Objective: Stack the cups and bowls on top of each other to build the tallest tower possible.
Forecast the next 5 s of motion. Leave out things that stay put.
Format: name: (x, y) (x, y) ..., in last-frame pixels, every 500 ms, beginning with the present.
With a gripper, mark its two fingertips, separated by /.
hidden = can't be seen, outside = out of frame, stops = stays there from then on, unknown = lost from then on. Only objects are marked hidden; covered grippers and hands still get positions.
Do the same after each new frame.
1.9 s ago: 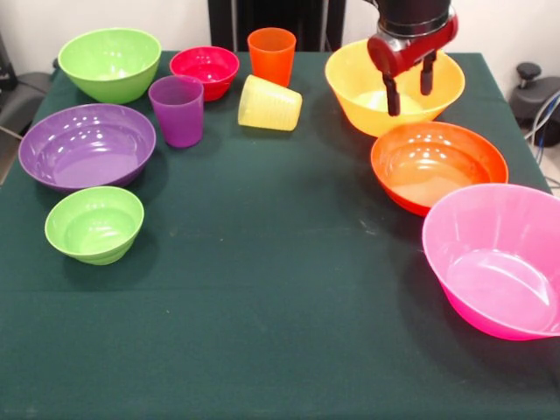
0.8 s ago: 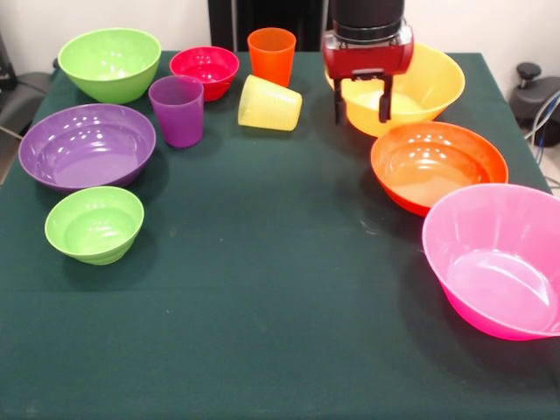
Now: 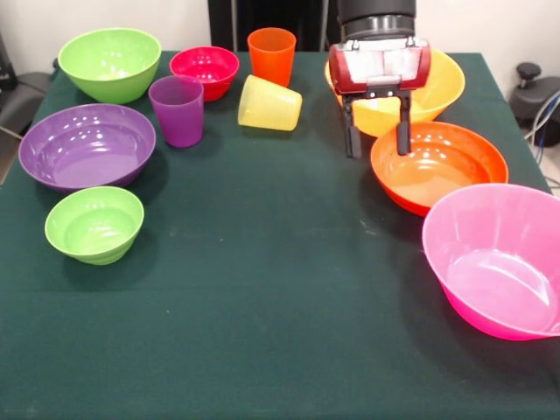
robot gripper: (354, 157)/(403, 154) (326, 159)/(378, 158) (288, 147)/(335, 148) (277, 95)/(318, 99) (307, 53)/(346, 55) (310, 128)/(353, 126) (326, 149)/(368, 146) (333, 150)/(376, 145) (318, 141)/(360, 139) (314, 125)/(356, 132) (303, 114)/(338, 130)

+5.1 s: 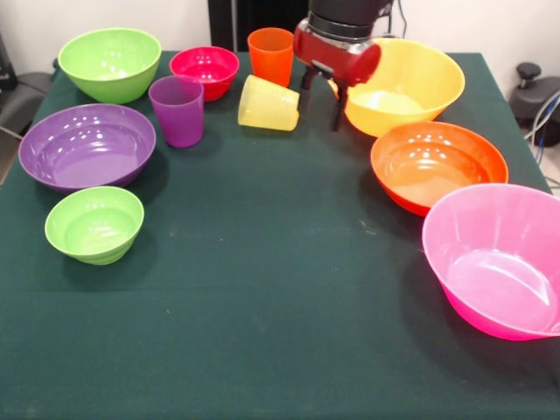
large pink bowl: (509, 260) (509, 260) (509, 260) (509, 260) (509, 260) (509, 260) (509, 260) (509, 260) (509, 260) (517, 269) (536, 280)
robot gripper: (302, 113)/(336, 130) (276, 111)/(302, 132) (268, 113)/(297, 131) (293, 124)/(333, 132) (330, 132)/(375, 137) (343, 132)/(388, 132) (353, 126)/(399, 122) (368, 131)/(413, 125) (386, 167)/(433, 161) (406, 213)/(453, 207) (412, 230)/(460, 225)

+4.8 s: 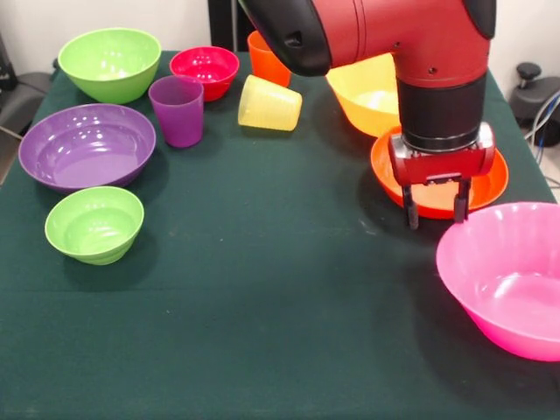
large pink bowl: (527, 280) (549, 280) stops
robot gripper: (413, 228)/(460, 222) (410, 232)/(459, 228) (390, 222)/(441, 220) (393, 217)/(446, 214) (404, 212)/(459, 208) (446, 208)/(501, 203) (454, 209)/(510, 204) (448, 224)/(505, 220) (451, 257)/(509, 254) (457, 277)/(514, 275) (454, 284)/(510, 283)

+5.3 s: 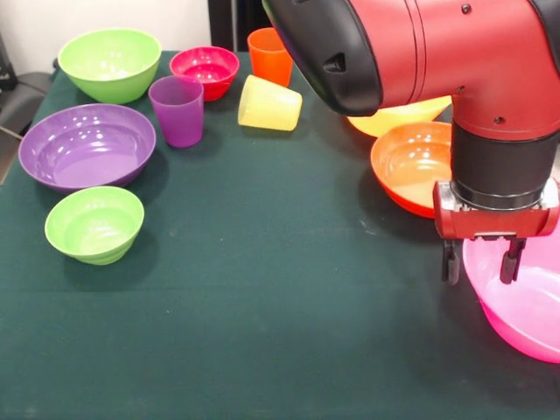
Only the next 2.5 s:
robot gripper: (451, 283)/(507, 283) (445, 276)/(500, 275) (441, 265)/(496, 265) (443, 259)/(496, 259) (443, 257)/(496, 257) (439, 255)/(493, 255)

